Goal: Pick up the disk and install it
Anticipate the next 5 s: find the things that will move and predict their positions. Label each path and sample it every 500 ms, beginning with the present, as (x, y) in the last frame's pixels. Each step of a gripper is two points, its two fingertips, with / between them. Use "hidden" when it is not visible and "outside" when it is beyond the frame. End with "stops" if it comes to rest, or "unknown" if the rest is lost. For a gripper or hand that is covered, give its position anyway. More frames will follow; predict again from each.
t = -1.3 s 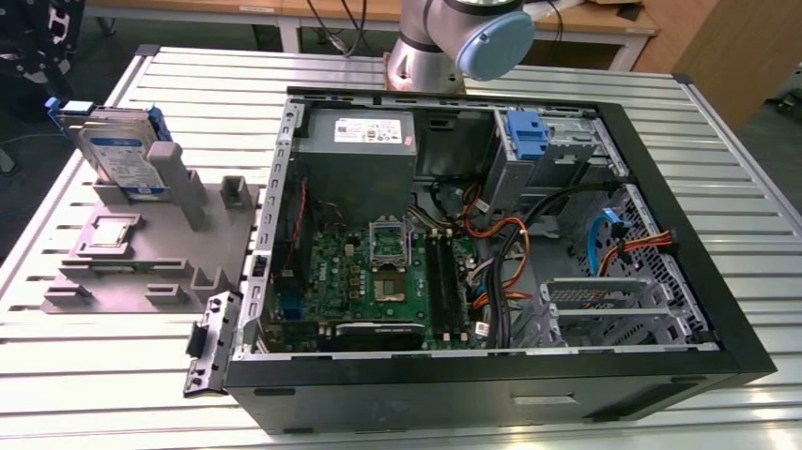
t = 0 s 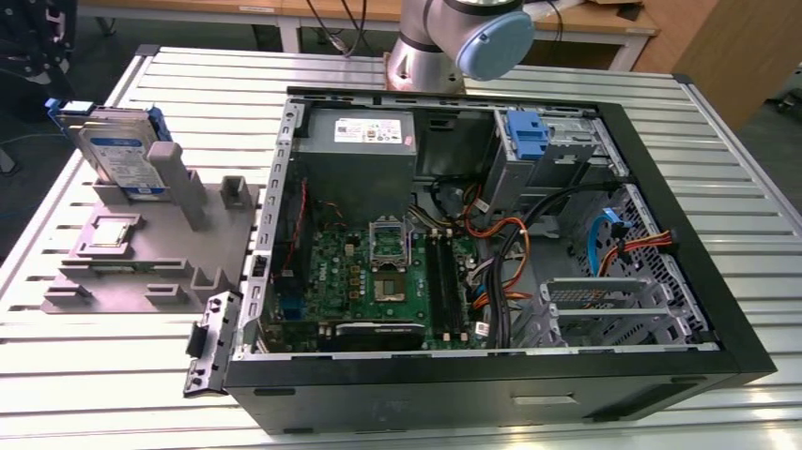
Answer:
gripper: (64, 105)/(64, 105) (64, 105)/(64, 105) (64, 105)/(64, 105) (64, 105)/(64, 105) (64, 105)/(64, 105) (65, 106)/(65, 106) (66, 108)/(66, 108) (69, 107)/(69, 107) (70, 103)/(64, 111) (77, 99)/(60, 119) (83, 103)/(64, 127)

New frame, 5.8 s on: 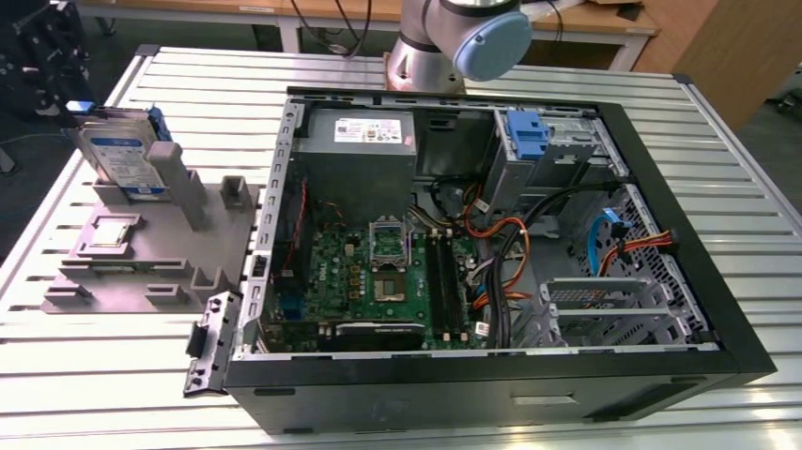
gripper: (87, 110)/(69, 134) (90, 114)/(73, 139) (94, 120)/(77, 144) (97, 125)/(81, 150) (98, 127)/(82, 151) (97, 130)/(84, 149) stops

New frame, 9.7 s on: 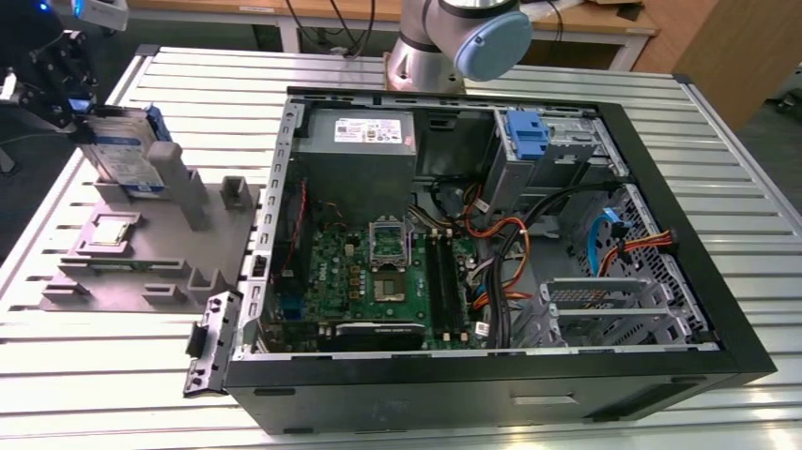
hard disk in blue caddy: (122, 149) (121, 147) (119, 144) (118, 141) (117, 139) (116, 138) (115, 136) stops
gripper: (94, 133)/(84, 148) (92, 130)/(82, 145) (90, 127)/(80, 143) (88, 124)/(78, 140) (87, 122)/(76, 137) (85, 119)/(74, 135) stops

